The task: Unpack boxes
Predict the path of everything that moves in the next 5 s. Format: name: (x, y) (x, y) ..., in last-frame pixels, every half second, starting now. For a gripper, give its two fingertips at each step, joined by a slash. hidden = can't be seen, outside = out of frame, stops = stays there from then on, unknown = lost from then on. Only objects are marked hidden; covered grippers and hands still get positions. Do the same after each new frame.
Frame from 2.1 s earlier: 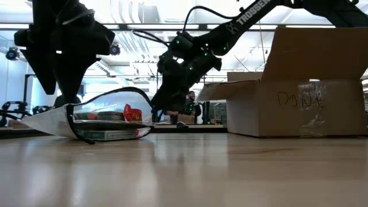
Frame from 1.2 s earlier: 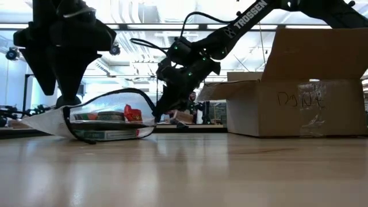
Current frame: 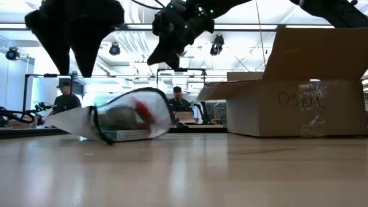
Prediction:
silver foil packet: (127, 124) (130, 124) (133, 124) (136, 124) stops
red snack packet: (144, 114) (148, 115) (153, 117) (157, 118) stops
grey speckled sponge: (121, 118) (124, 118) (127, 118) (131, 118) stops
robot's left gripper: (64, 77)/(85, 79) (75, 67)/(96, 69) (97, 61)/(120, 63) (95, 57)/(116, 60) (85, 75)/(98, 77) (109, 88)/(123, 88) (119, 95)/(136, 91) (112, 107)/(129, 105) (112, 106)/(128, 105) (115, 73)/(128, 73) (95, 82)/(110, 82)
robot's right gripper: (148, 61)/(148, 62) (150, 63)/(150, 63) (160, 39)/(160, 39) (175, 34)/(175, 34) (199, 63)/(199, 63) (193, 60)/(193, 60) (193, 60)/(193, 60) (196, 58)/(196, 58) (193, 68)/(193, 68) (177, 82)/(177, 82) (173, 93)/(173, 93)

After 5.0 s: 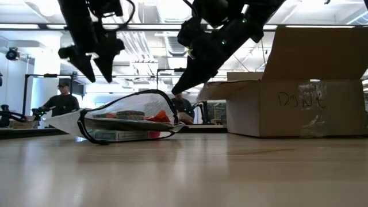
red snack packet: (157, 118) (157, 118) (157, 118) (159, 117) (162, 116) (164, 116) stops
robot's left gripper: (95, 82)/(110, 82) (117, 100)/(128, 98) (124, 109)/(124, 109) (125, 113)/(125, 113) (126, 120)/(126, 120) (131, 116)/(131, 116) (133, 104)/(135, 103) (130, 101)/(138, 96) (129, 101)/(139, 95) (130, 100)/(139, 94) (130, 96)/(140, 90)
robot's right gripper: (173, 93)/(173, 93) (168, 92)/(168, 92) (171, 118)/(171, 118) (172, 123)/(172, 123) (171, 122)/(171, 122) (167, 118)/(167, 118) (167, 119)/(167, 119) (168, 119)/(168, 119) (166, 111)/(166, 111) (168, 111)/(168, 111) (176, 103)/(176, 103)

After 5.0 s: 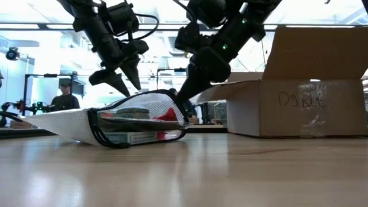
silver foil packet: (142, 125) (142, 125) (142, 125) (142, 125) (142, 125) (142, 125) (142, 125) (142, 125) (143, 124) (149, 139) (151, 143)
red snack packet: (166, 116) (166, 116) (166, 116) (166, 116) (166, 116) (166, 116) (166, 116) (166, 116) (166, 117) (167, 124) (168, 126)
robot's right gripper: (176, 103)/(176, 103) (191, 111)/(191, 111) (188, 107)/(188, 107) (185, 100)/(185, 100) (186, 71)/(186, 71) (211, 72)/(211, 72) (198, 93)/(198, 93) (189, 109)/(189, 109) (182, 123)/(182, 123) (181, 124)/(181, 124) (188, 109)/(188, 109)

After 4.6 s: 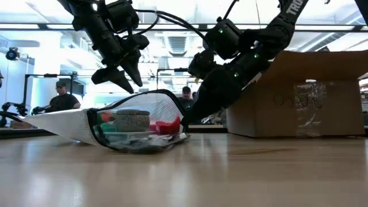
open cardboard box: (294, 100) (297, 98) (299, 97) (301, 95) (301, 95) (301, 95) (300, 95) (297, 95) (276, 84) (219, 58) (225, 83)
robot's left gripper: (134, 93)/(141, 87) (133, 93)/(140, 87) (127, 93)/(133, 87) (123, 91)/(127, 86) (124, 84)/(127, 78) (145, 62)/(149, 54) (147, 60)/(150, 51) (145, 56)/(149, 47) stops
robot's right gripper: (182, 124)/(182, 124) (192, 112)/(192, 112) (191, 86)/(191, 86) (214, 40)/(214, 40) (238, 39)/(238, 39) (247, 49)/(250, 51) (235, 81)/(247, 86) (228, 108)/(240, 112) (232, 97)/(232, 97) (215, 56)/(215, 56) (238, 86)/(238, 86)

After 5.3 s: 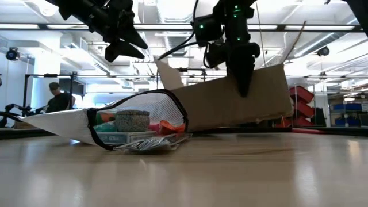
open cardboard box: (229, 98) (231, 104) (231, 107) stops
silver foil packet: (153, 143) (152, 143) (152, 143) (152, 143) (151, 143) (156, 143) (170, 144) (185, 145) (186, 144) (183, 145) (167, 118)
red snack packet: (170, 128) (170, 128) (170, 128) (170, 128) (170, 128) (173, 128) (180, 129) (186, 131) (186, 131) (183, 129) hidden
grey speckled sponge: (133, 121) (133, 121) (133, 121) (133, 121) (133, 121) (136, 121) (143, 121) (149, 121) (149, 121) (149, 121) (135, 124)
flat teal and white carton: (128, 138) (128, 138) (128, 138) (128, 138) (128, 138) (131, 138) (138, 138) (145, 138) (145, 138) (145, 138) (132, 137)
robot's left gripper: (144, 57)/(147, 49) (144, 57)/(147, 49) (143, 58)/(146, 49) (128, 66)/(129, 58) (100, 92)/(101, 83) (91, 110)/(92, 102) (93, 119)/(94, 109) (88, 117)/(87, 105) (92, 116)/(92, 105) (92, 116)/(91, 104) (94, 113)/(88, 99)
robot's right gripper: (244, 96)/(244, 96) (244, 84)/(244, 87) (229, 53)/(231, 60) (205, 48)/(205, 48) (193, 101)/(193, 101) (185, 130)/(185, 130) (166, 121)/(166, 121) (172, 101)/(172, 101) (213, 131)/(213, 131) (205, 146)/(205, 146) (171, 141)/(171, 141)

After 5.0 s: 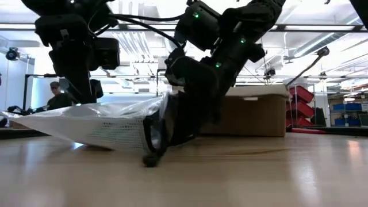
white mesh zipper pouch: (110, 122) (110, 118) (110, 115) (108, 115) stops
open cardboard box: (228, 107) (228, 107) (228, 107) (228, 107) (228, 107) (231, 107) (233, 107) (237, 108) stops
silver foil packet: (167, 118) (164, 100) (164, 94) (163, 95) (164, 88) (169, 88) (177, 90) (180, 97) (180, 104) stops
grey speckled sponge: (135, 124) (131, 119) (126, 118) (123, 118) (119, 120) (119, 123) (121, 126) stops
flat teal and white carton: (132, 137) (129, 134) (129, 131) (129, 130) (131, 127) (138, 125) (146, 124) stops
robot's left gripper: (94, 113)/(88, 99) (97, 109)/(91, 95) (111, 88)/(105, 71) (132, 69)/(125, 51) (139, 67)/(134, 49) (141, 66)/(136, 48) (141, 67)/(137, 50) (141, 67)/(137, 50) (140, 68)/(136, 51) (130, 76)/(123, 60) (127, 77)/(119, 62)
robot's right gripper: (171, 141)/(171, 141) (159, 125)/(159, 125) (146, 111)/(146, 111) (145, 110)/(145, 110) (138, 100)/(138, 100) (133, 94)/(133, 94) (152, 112)/(152, 112) (166, 98)/(166, 98) (195, 89)/(195, 89) (219, 84)/(219, 84) (218, 89)/(220, 93)

